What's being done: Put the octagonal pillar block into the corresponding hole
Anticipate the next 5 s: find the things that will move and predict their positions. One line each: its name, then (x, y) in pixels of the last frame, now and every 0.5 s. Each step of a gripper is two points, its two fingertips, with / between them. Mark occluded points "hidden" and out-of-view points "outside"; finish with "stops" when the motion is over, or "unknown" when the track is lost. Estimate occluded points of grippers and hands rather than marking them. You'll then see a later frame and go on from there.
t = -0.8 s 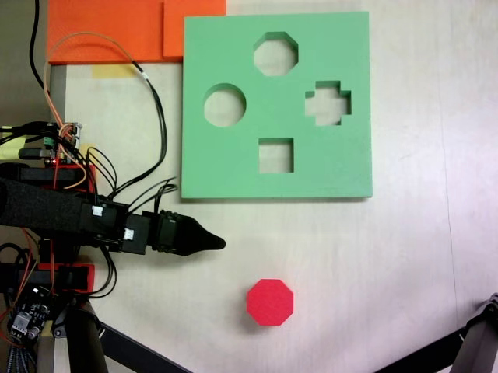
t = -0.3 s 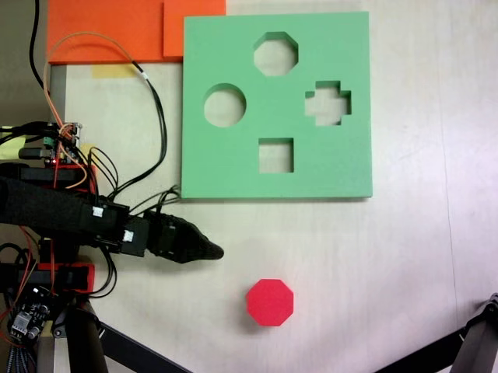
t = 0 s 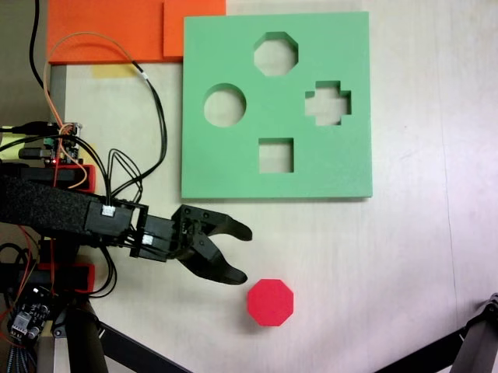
red octagonal pillar block: (270, 302) (270, 302) (270, 302) (270, 302) (271, 302) (267, 295) (263, 227) (271, 112) (271, 56) (270, 47) (270, 43)
black robot gripper: (251, 236)/(246, 279) (238, 260)/(232, 297) (257, 278)/(244, 329) (268, 279)/(254, 329) (278, 281)/(264, 328) (274, 275)/(261, 316) (264, 203)/(251, 247) (267, 91)/(257, 136) (267, 37)/(258, 82) (265, 28)/(257, 73) (266, 24)/(260, 69)

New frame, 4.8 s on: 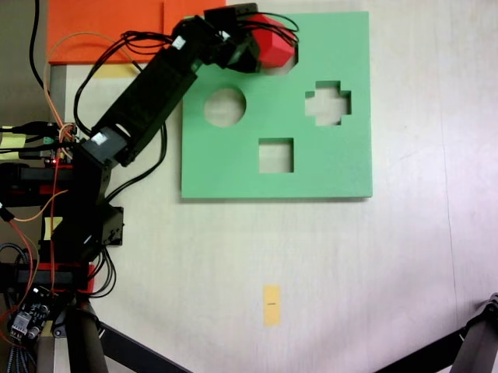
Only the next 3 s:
red octagonal pillar block: (269, 41) (272, 45) stops
black robot gripper: (264, 23)/(256, 68) (270, 25)/(265, 70) (276, 28)/(274, 72) (271, 44)/(277, 96) (258, 86)/(284, 141) (241, 187)/(253, 212) (230, 256)/(230, 259)

